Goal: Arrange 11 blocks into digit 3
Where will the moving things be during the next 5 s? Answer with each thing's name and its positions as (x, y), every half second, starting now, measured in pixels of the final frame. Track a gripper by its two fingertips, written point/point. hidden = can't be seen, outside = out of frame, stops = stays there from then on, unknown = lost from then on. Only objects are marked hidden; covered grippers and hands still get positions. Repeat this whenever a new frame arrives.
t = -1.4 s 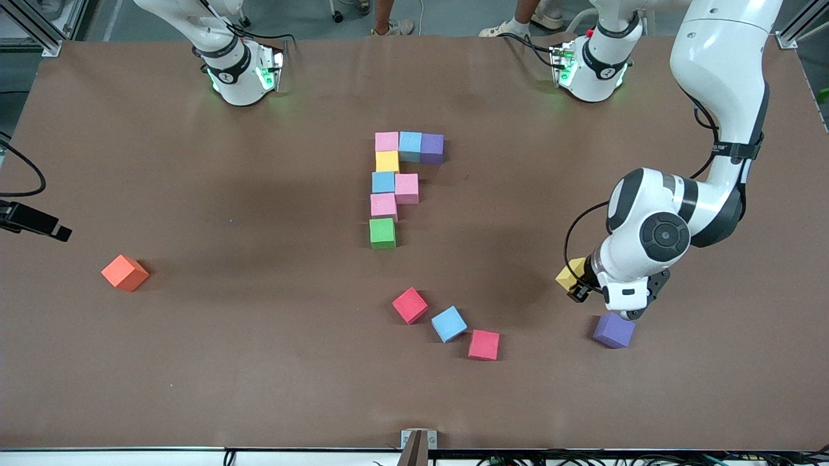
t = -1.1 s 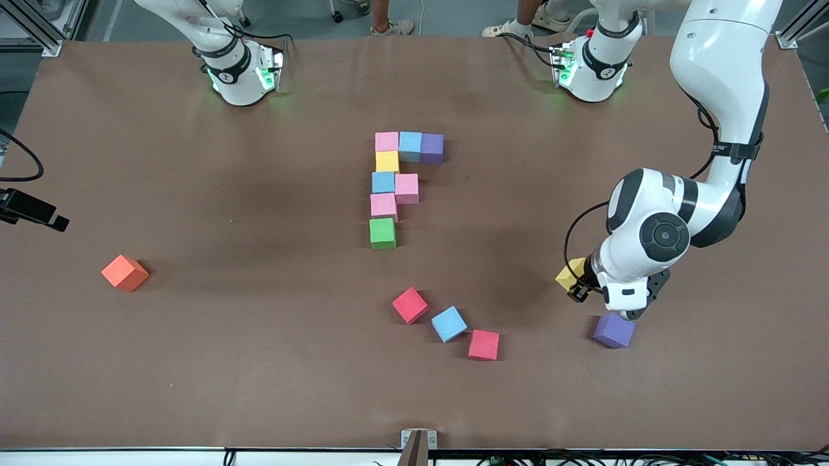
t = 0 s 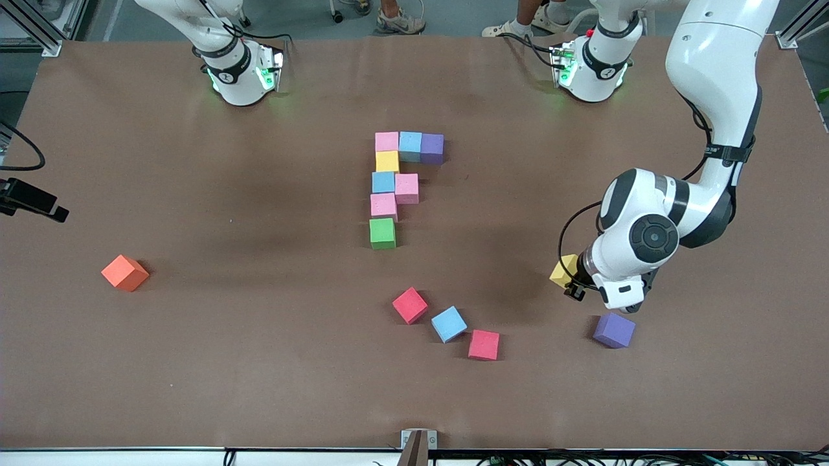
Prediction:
yellow block: (567, 272) (566, 271) (564, 271) (563, 271) (515, 251) (506, 247) (505, 245) (483, 232) (460, 216) (443, 200) (434, 190)
robot's left gripper: (576, 282)/(579, 277) (573, 280)/(575, 274) (573, 280)/(575, 274) (569, 278)/(572, 273) (527, 258)/(528, 252) (509, 249)/(510, 244) (509, 248)/(510, 242) (490, 233)/(491, 227) (461, 214)/(460, 209) (446, 201)/(445, 196) (436, 190)/(436, 185)
robot's right gripper: (17, 211)/(64, 217) (17, 208)/(66, 213) (21, 210)/(70, 213) (30, 211)/(81, 213) (27, 211)/(78, 213) (27, 209)/(78, 211) (29, 204)/(79, 207) stops

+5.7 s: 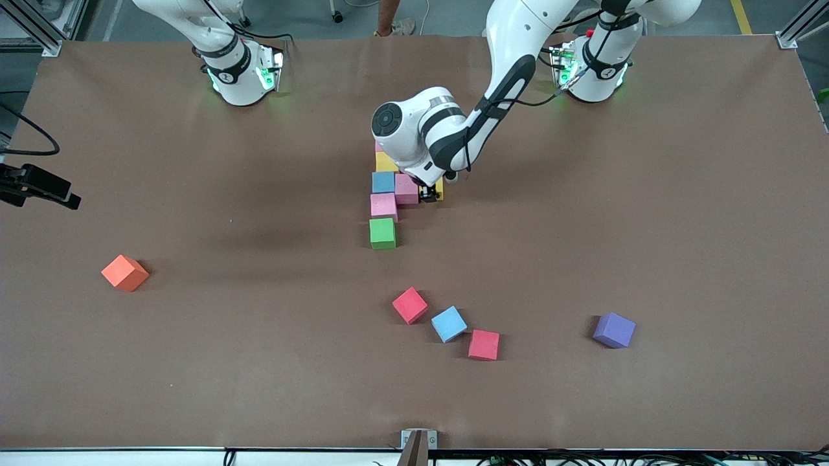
red block: (483, 344) (483, 344) (483, 344) (483, 344) (483, 344) (483, 344) (482, 343) (482, 341) (486, 338) (462, 288) (419, 251)
robot's left gripper: (435, 190)/(435, 184) (432, 200)/(431, 171) (434, 197)/(439, 165) (494, 271)/(503, 236) (486, 338)/(493, 306) (499, 365)/(501, 332) (485, 358)/(490, 326) (484, 358)/(488, 327) (489, 346)/(490, 339) (467, 292)/(469, 284) (421, 253)/(422, 246)
robot's right gripper: (26, 202)/(77, 204) (26, 202)/(77, 204) (27, 200)/(78, 203) (31, 200)/(82, 202) (45, 203)/(97, 204) stops

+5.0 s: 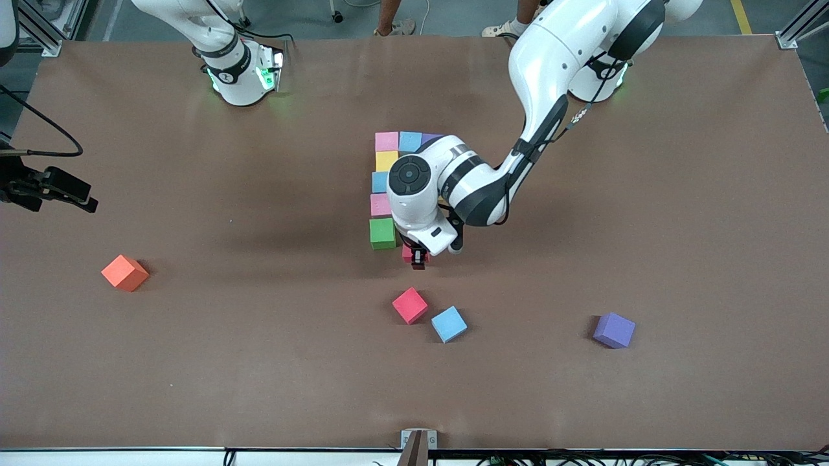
red block: (416, 249) (406, 244) (403, 240) (403, 237) (404, 234) stops
robot's left gripper: (420, 253)/(420, 246) (409, 252)/(409, 246) (406, 244)/(406, 238) (405, 242)/(406, 236) (406, 241)/(407, 229) (407, 244)/(410, 214) (406, 246)/(410, 215) (453, 284)/(465, 252) (536, 312)/(562, 288) (565, 309)/(599, 294) (565, 309)/(599, 294)

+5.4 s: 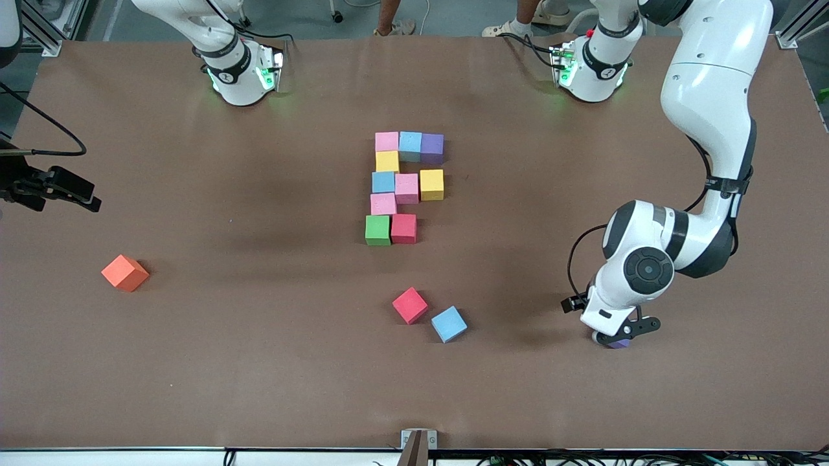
robot's left gripper: (572, 307)/(608, 296) (573, 307)/(609, 298) (573, 307)/(609, 298) (574, 309)/(611, 303) (574, 309)/(612, 304) (574, 309)/(612, 304) (576, 309)/(614, 308) (577, 310)/(615, 309) (577, 310)/(615, 309) (579, 310)/(618, 314) (590, 320)/(627, 317)

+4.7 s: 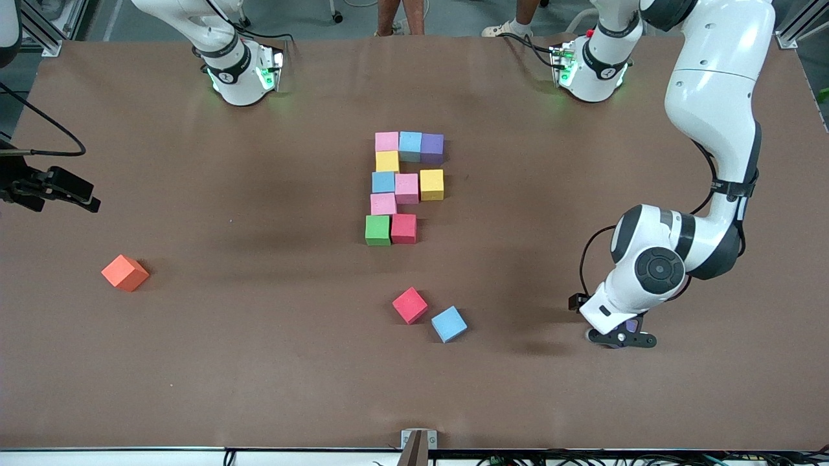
purple block: (614, 330) (614, 330) (614, 330) (614, 330) (612, 330) (611, 330) (610, 331) (606, 328) (600, 323) (560, 296) (501, 268)
robot's left gripper: (579, 310)/(618, 314) (625, 327)/(659, 320) (615, 322)/(653, 328) (606, 324)/(643, 336) (603, 326)/(640, 338) (600, 327)/(637, 338) (599, 331)/(636, 339) (594, 332)/(624, 339) (605, 335)/(613, 335) (563, 305)/(569, 301) (505, 275)/(508, 269)

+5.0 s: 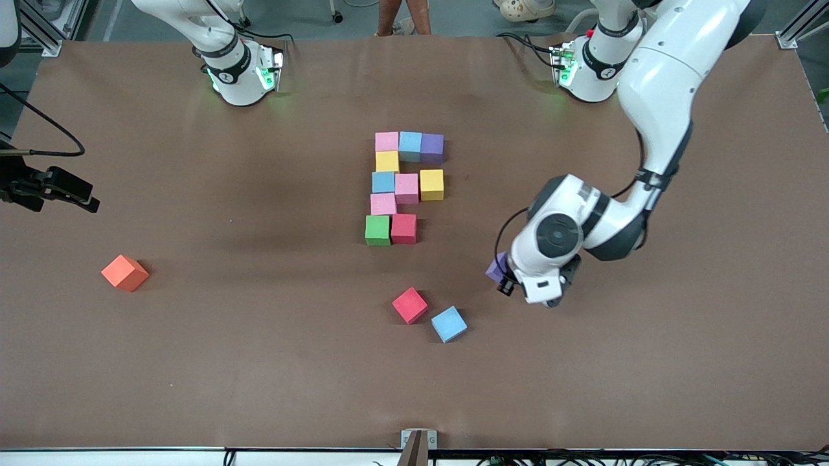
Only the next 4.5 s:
purple block: (503, 269) (477, 253) (452, 236) (437, 230) (430, 228) stops
robot's left gripper: (507, 277)/(510, 271) (483, 257)/(484, 251) (456, 238)/(455, 231) (439, 227)/(438, 221) (435, 232)/(434, 225) (433, 245)/(431, 215) (430, 250)/(432, 218) (435, 246)/(447, 213) (511, 286)/(536, 256) (604, 306)/(636, 282)

